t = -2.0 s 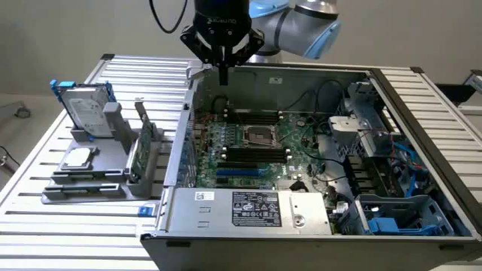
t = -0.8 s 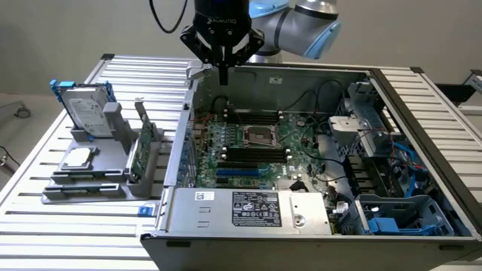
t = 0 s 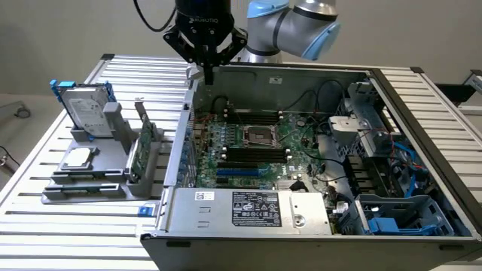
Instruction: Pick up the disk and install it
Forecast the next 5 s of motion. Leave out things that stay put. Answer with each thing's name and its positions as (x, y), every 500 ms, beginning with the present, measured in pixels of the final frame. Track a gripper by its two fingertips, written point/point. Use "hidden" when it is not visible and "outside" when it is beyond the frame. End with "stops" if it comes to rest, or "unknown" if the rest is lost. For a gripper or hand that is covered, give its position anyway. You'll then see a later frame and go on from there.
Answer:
gripper: (211, 82)/(210, 82) (198, 82)/(197, 82) (185, 81)/(185, 81) (172, 81)/(172, 81) (159, 81)/(159, 81) (146, 80)/(146, 80) (133, 79)/(133, 79) (121, 77)/(121, 77) (110, 75)/(110, 75) (100, 72)/(100, 72) (90, 68)/(90, 68)

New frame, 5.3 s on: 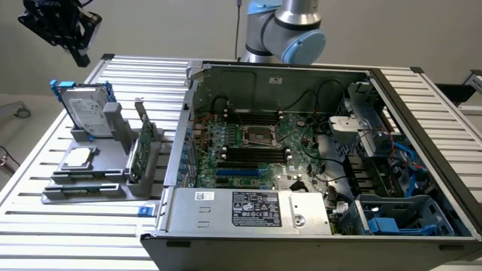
gripper: (85, 65)/(85, 65) (78, 61)/(78, 61) (78, 61)/(78, 61) (78, 61)/(78, 61) (78, 61)/(78, 61) (78, 61)/(78, 61) (78, 61)/(78, 61) (76, 61)/(76, 61) (72, 60)/(71, 60) (66, 58)/(66, 58) (65, 59)/(65, 59)

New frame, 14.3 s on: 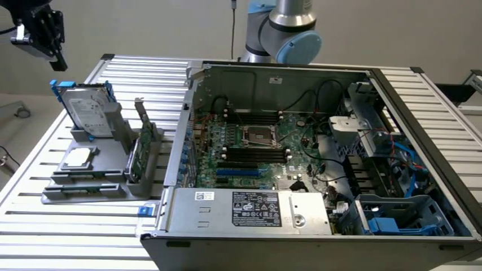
gripper: (61, 70)/(61, 70) (61, 69)/(61, 70) (63, 68)/(60, 72) (66, 68)/(60, 77) (67, 71)/(61, 81) (68, 75)/(61, 86) (69, 79)/(63, 90) (71, 83)/(65, 94) (72, 86)/(66, 97) (74, 90)/(68, 101) (76, 92)/(70, 103)

